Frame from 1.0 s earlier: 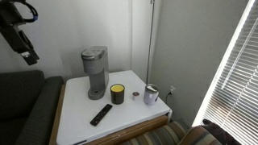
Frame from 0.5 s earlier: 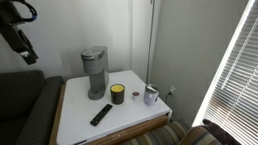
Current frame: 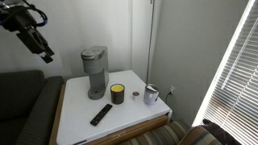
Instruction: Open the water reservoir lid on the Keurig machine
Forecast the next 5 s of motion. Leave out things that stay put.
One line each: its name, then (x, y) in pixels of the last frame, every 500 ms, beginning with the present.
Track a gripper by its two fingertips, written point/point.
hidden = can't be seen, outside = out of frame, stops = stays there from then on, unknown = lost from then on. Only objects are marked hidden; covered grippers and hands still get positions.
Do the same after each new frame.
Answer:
gripper: (50, 61)/(52, 55) (69, 70)/(73, 60) (78, 73)/(82, 60) (78, 75)/(82, 63) (79, 76)/(81, 69) (85, 67)/(85, 67) (89, 66)/(89, 66) (90, 67)/(90, 67) (91, 66)/(91, 66) (91, 61)/(91, 61) (91, 52)/(91, 52)

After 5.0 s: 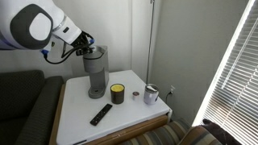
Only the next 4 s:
gray coffee maker lid: (93, 52) (92, 50) (92, 47) stops
gripper: (91, 52)/(91, 52) (90, 49)/(90, 48) (90, 42)/(90, 42) (92, 35)/(92, 35) (91, 31)/(91, 31) (90, 28)/(90, 28) (83, 18)/(83, 18) (81, 16)/(79, 12) (84, 15)/(79, 7)

